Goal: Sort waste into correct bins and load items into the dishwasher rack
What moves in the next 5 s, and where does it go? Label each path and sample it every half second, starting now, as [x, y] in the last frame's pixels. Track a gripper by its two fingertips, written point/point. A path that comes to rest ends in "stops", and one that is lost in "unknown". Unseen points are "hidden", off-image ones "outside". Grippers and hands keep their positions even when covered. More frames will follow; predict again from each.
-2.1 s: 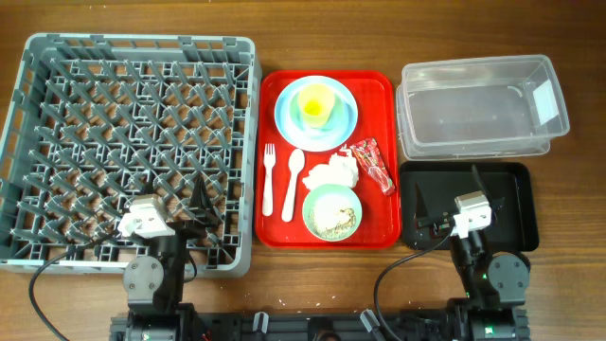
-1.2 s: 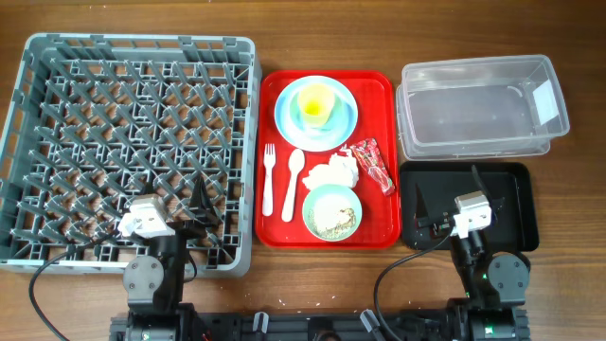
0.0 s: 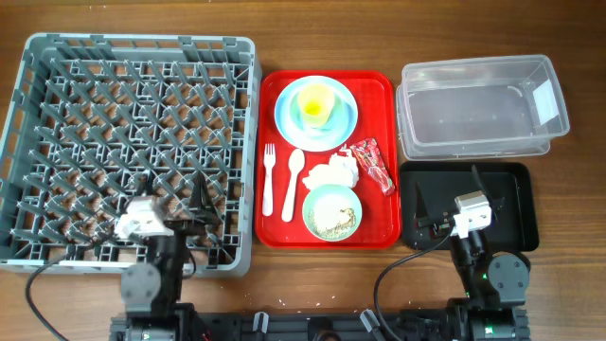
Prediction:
white plastic spoon: [293, 184] [293, 184] [293, 184] [275, 179] [254, 174] [233, 169] [240, 163] hidden [240, 163] stops
robot's left gripper: [151, 178]/[200, 174] [202, 114]/[243, 106] [290, 162]/[298, 162] [288, 183]/[295, 183] [273, 179]/[273, 179] [227, 154]/[227, 154] [224, 163]/[230, 163] [294, 176]/[302, 176] [303, 171]/[304, 171] [293, 173]/[299, 173] [270, 178]/[278, 177]

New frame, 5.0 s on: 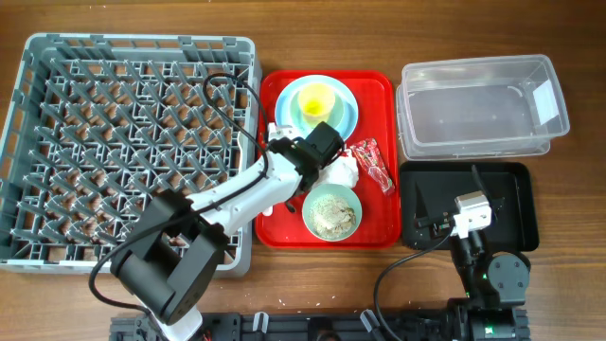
white plastic fork: [269, 179] hidden hidden hidden [276, 178] [276, 178] [276, 176] [262, 165] [198, 153] [202, 160] [204, 162]
robot's left gripper: [270, 178]/[278, 177] [269, 179]/[275, 179] [270, 180]/[274, 180] [263, 156]/[269, 156] [260, 153]/[266, 153] [286, 162]/[293, 162] [275, 172]/[283, 172] [265, 138]/[266, 138] [195, 155]/[199, 155] [207, 126]/[259, 121] [197, 121]/[252, 114]

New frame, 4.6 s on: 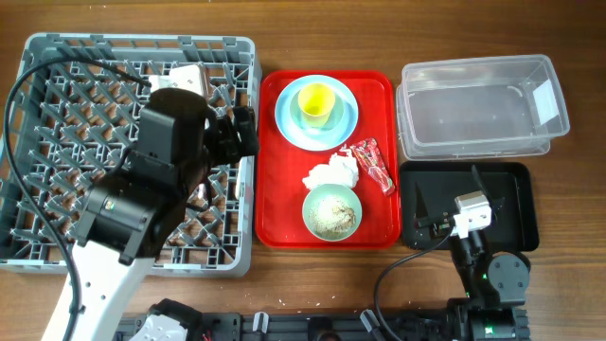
green bowl: [331, 212] [331, 212] [331, 212] [331, 212] [331, 212] [331, 212] [345, 206] [360, 206] [397, 200] [450, 181] [443, 172]
rice and food scraps: [332, 216] [332, 216] hidden hidden hidden hidden hidden hidden hidden [451, 194] [455, 198]
robot's right gripper: [417, 182]/[469, 167] [417, 182]/[470, 167] [432, 164]/[486, 156] [374, 206]/[393, 205] [309, 216]/[329, 210] [305, 226]/[323, 216] [320, 223]/[333, 216] [323, 222]/[326, 221] [363, 206]/[364, 206] [453, 167]/[453, 167] [482, 163]/[482, 164]

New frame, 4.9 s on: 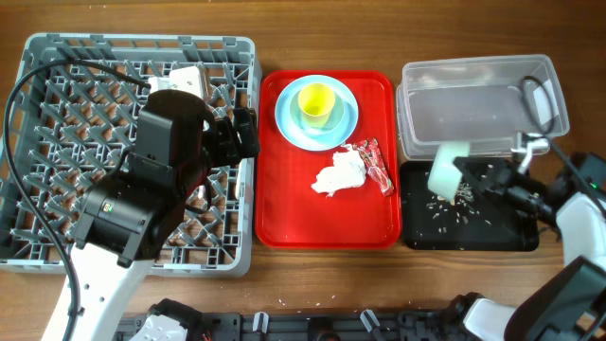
green bowl: [448, 170] [428, 176] [409, 182] [381, 195] [341, 217] [338, 216] [338, 216] [338, 216] [338, 216] [338, 216] [341, 212]
crumpled white napkin: [341, 172] [341, 172] [341, 172] [341, 172] [341, 172] [341, 172] [389, 145] [449, 112] [455, 118] stops
rice and food scraps: [453, 197] [462, 200] [472, 203] [478, 205] stops
robot's right gripper: [454, 161]/[454, 161] [479, 172]/[479, 172] [481, 161]/[481, 162] [343, 202]/[344, 202] [299, 225]/[330, 214] [317, 172]/[361, 164] [336, 177]/[337, 177] [457, 82]/[481, 92] [353, 170]/[389, 161] [347, 188]/[381, 179] [351, 192]/[381, 182]

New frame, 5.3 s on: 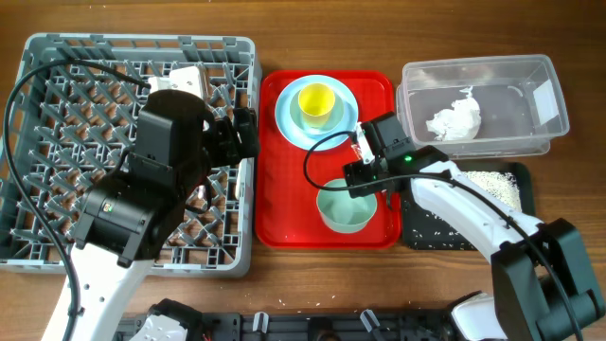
green bowl: [347, 206] [352, 213] [343, 217] stops
red wrapper: [373, 166] [373, 166] [373, 170] [383, 164] [414, 148] [446, 132] [472, 118] [478, 111] [485, 104] stops
robot's right gripper: [347, 179]/[377, 168] [358, 165]/[392, 153] [365, 175]/[395, 168] [378, 158]/[379, 158] [359, 172]/[378, 171] [437, 88]/[437, 88] [475, 90]/[492, 95] [408, 157]/[453, 152] outside [583, 322]/outside [583, 322]/outside

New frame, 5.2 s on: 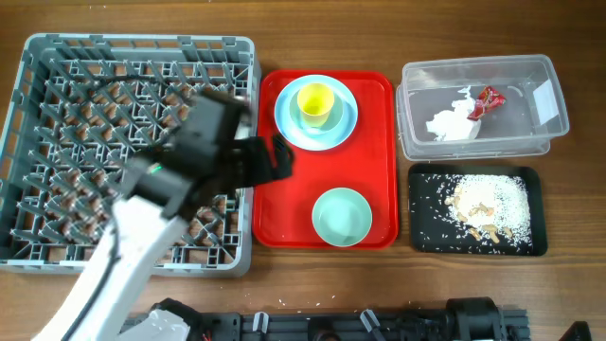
green bowl: [342, 217] [342, 217] [342, 217] [342, 217] [342, 217] [329, 209] [309, 198] [310, 199] [299, 179] [266, 118] [239, 70]
robot's left gripper: [242, 167]/[291, 156] [356, 200]/[366, 202] [353, 219]/[364, 222] [362, 221]/[377, 229] [360, 232]/[373, 240] [348, 217]/[359, 223] [348, 189]/[361, 194] [333, 208]/[351, 216] [335, 216]/[335, 216] [275, 79]/[275, 79] [219, 61]/[219, 61]

